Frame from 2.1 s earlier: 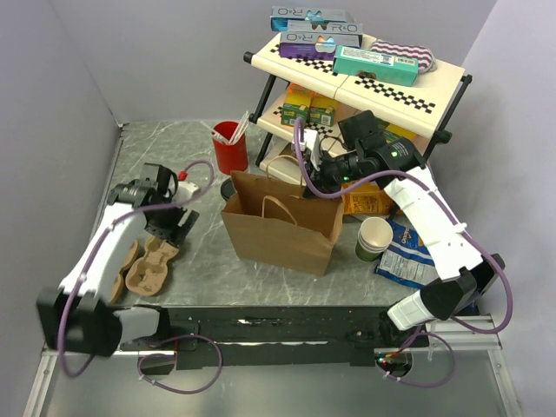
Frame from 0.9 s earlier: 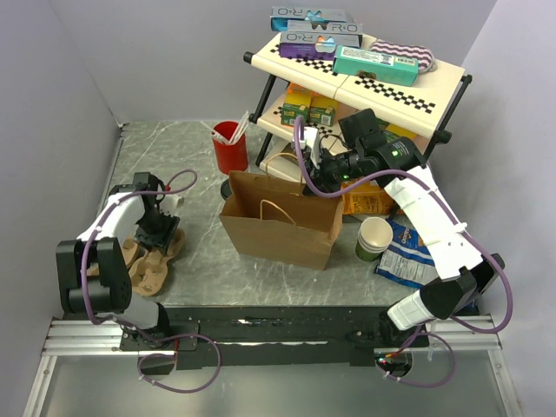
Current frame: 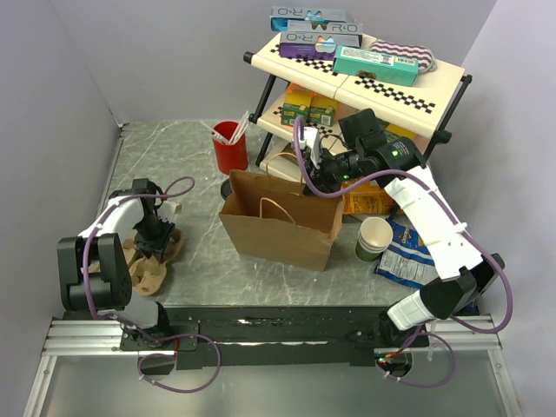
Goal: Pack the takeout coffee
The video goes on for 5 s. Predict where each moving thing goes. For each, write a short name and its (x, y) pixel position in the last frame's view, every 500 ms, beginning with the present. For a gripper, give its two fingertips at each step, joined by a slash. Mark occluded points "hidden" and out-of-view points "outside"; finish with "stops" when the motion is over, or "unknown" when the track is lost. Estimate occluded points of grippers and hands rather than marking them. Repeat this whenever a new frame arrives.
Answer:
brown paper bag: (281, 221) (286, 216) (292, 210) (288, 213) (284, 217) (283, 217) (288, 214) (288, 211) (288, 209) (287, 210) (285, 216)
cardboard cup carrier: (156, 262) (156, 249) (178, 189) (218, 182) (258, 175) (268, 188) (279, 193) (285, 203) (289, 212) (291, 218) (287, 229)
robot's left gripper: (151, 258)/(160, 261) (154, 245)/(163, 248) (174, 184)/(182, 192) (228, 147)/(233, 159) (259, 167)/(262, 180) (262, 183)/(265, 196) (269, 193)/(270, 205) (273, 198)/(272, 210) (279, 204)/(277, 216) (276, 209)/(274, 220) (278, 221)/(275, 231)
robot's right gripper: (304, 192)/(304, 192) (309, 187)/(309, 187) (313, 189)/(313, 189) (310, 190)/(310, 190) (307, 188)/(307, 188) (306, 188)/(306, 188) (309, 185)/(309, 185) (310, 183)/(310, 183) stops

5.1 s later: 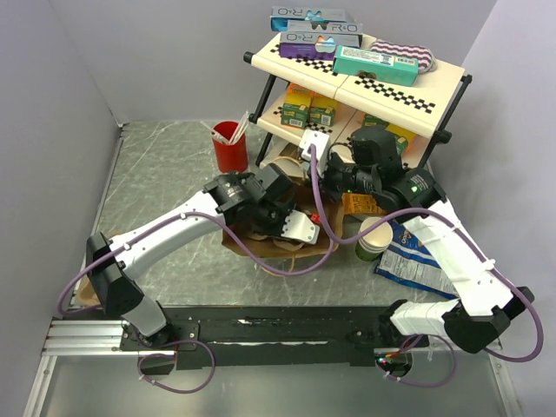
brown paper bag: (285, 217) (285, 211) (284, 214) (283, 219) (285, 227) (287, 233) (285, 236) stops
robot's right gripper: (305, 183)/(305, 183) (305, 184)/(305, 184) (302, 185)/(302, 185) (302, 192)/(302, 192) (305, 202)/(305, 202) (305, 199)/(305, 199) (300, 203)/(300, 203) (301, 209)/(301, 209) (301, 216)/(301, 216) stops

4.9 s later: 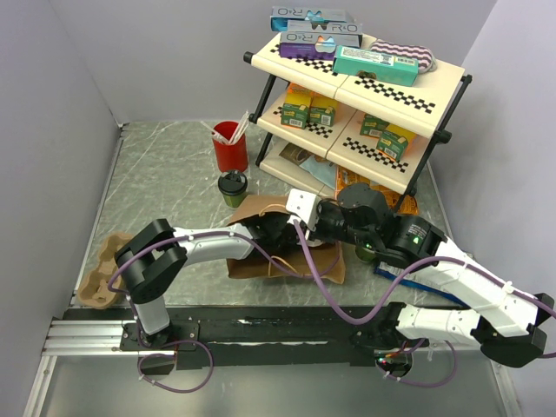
brown paper bag: (286, 240) (286, 241) (289, 236) (288, 224) stops
robot's left gripper: (278, 211)/(280, 234) (277, 211)/(279, 240) (284, 220)/(286, 250) (290, 223)/(291, 254) (295, 219)/(297, 250) (302, 213)/(305, 245) (312, 205)/(315, 238) (320, 194)/(323, 229) (326, 181)/(330, 218) (324, 175)/(329, 213) (306, 132)/(320, 178)
robot's right gripper: (302, 217)/(302, 217) (303, 213)/(303, 213) (305, 209)/(305, 209) (306, 194)/(306, 194) (308, 191)/(308, 191) (311, 184)/(311, 184) (314, 187)/(314, 187) (315, 185)/(315, 185) stops

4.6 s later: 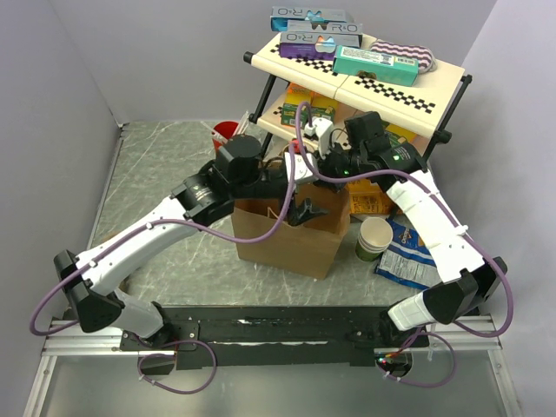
robot's left gripper: (323, 173)/(329, 212) (299, 126)/(314, 173) (214, 84)/(246, 116) (231, 144)/(252, 170) (206, 142)/(231, 157) (211, 160)/(233, 174) (221, 164)/(243, 178) (223, 170)/(246, 184) stops
robot's right gripper: (315, 183)/(315, 183) (315, 182)/(315, 182) (308, 182)/(322, 164) (313, 171)/(330, 150) (319, 172)/(337, 151) (320, 176)/(337, 155) (322, 177)/(339, 157) (321, 180)/(338, 160) stops

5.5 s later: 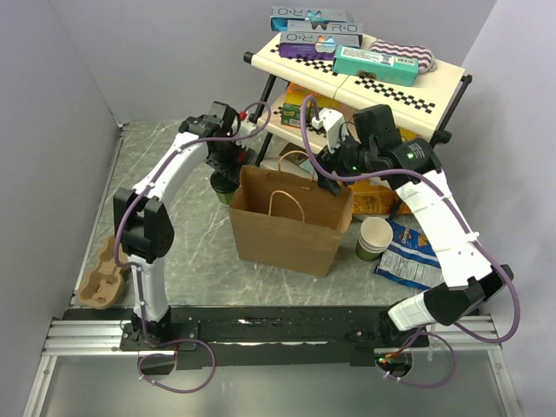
brown paper bag: (289, 222) (289, 222) (289, 221) (291, 220) (290, 219) (287, 211) (284, 212) (279, 224) stops
cardboard cup carrier: hidden hidden hidden hidden hidden hidden (291, 226) (288, 238) (287, 233) stops
green coffee cup with black lid: (225, 186) (200, 178) (207, 157) (231, 157) (258, 171) (270, 183) (273, 199) (266, 216) (273, 218) stops
robot's left gripper: (220, 169)/(239, 182) (192, 162)/(213, 175) (186, 136)/(207, 156) (206, 134)/(221, 161) (241, 148)/(247, 180) (260, 159)/(262, 190) (262, 174)/(261, 205) (259, 196)/(257, 228) (269, 198)/(266, 230) (276, 211)/(270, 241) (269, 197)/(267, 227)
robot's right gripper: (320, 184)/(336, 165) (317, 183)/(333, 165) (318, 178)/(323, 171) (318, 176)/(318, 176) (318, 176)/(318, 176) (310, 177)/(310, 177) (307, 182)/(307, 182) (301, 190)/(301, 190) (297, 194)/(297, 194) stops

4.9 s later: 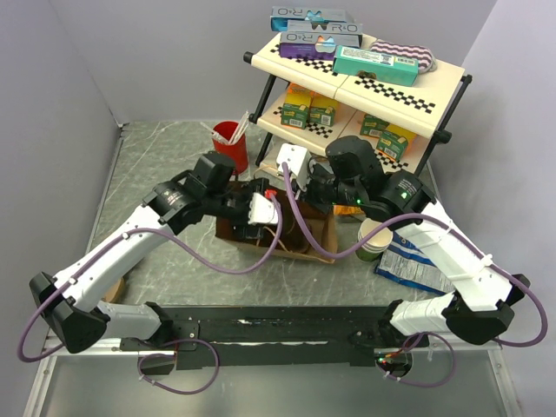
brown paper bag: (277, 223) (275, 224) (270, 220) (269, 221) (266, 229) (262, 237) (260, 241) (260, 242) (262, 239) (262, 237) (262, 243)
robot's left gripper: (270, 201)/(267, 231) (272, 198)/(271, 227) (274, 197)/(275, 225) (277, 196)/(278, 224) (280, 224)/(276, 252) (273, 220)/(269, 247) (260, 222)/(257, 249) (261, 220)/(260, 247) (269, 213)/(266, 239) (265, 216)/(260, 243) (246, 220)/(243, 247)
robot's right gripper: (296, 194)/(296, 194) (298, 196)/(298, 196) (296, 195)/(296, 195) (296, 195)/(296, 195) (290, 198)/(290, 198) (285, 213)/(285, 213) (285, 213)/(285, 213) (284, 210)/(284, 210) (283, 207)/(283, 207) (287, 205)/(287, 205) (283, 216)/(283, 216)

